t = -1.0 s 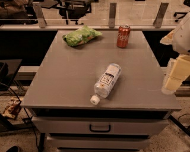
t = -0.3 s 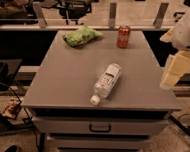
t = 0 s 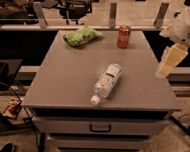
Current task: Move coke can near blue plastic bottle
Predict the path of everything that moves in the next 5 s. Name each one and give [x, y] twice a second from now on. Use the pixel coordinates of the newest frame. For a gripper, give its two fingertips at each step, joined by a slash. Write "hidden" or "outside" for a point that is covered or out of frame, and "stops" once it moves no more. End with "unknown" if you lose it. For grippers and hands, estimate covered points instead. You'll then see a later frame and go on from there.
white gripper with yellow fingers: [160, 75]/[160, 64] [151, 64]/[152, 56] [140, 55]/[142, 47] [134, 50]/[136, 43] [127, 45]/[130, 39] [121, 41]/[125, 35] [118, 39]/[122, 34] [117, 38]/[120, 33] [117, 38]/[120, 34] [119, 36]/[121, 33] [122, 35]/[123, 31]

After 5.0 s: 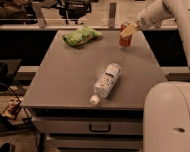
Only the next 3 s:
red coke can: [126, 34] [126, 37] [123, 42] [121, 46] [119, 50] [117, 53] [116, 54]
white gripper with yellow fingers: [122, 35]/[123, 31] [122, 38]/[123, 34] [119, 43]/[121, 39] [117, 48]/[119, 43] [115, 52]/[116, 47] [113, 55]/[115, 50] [112, 56]/[113, 51]

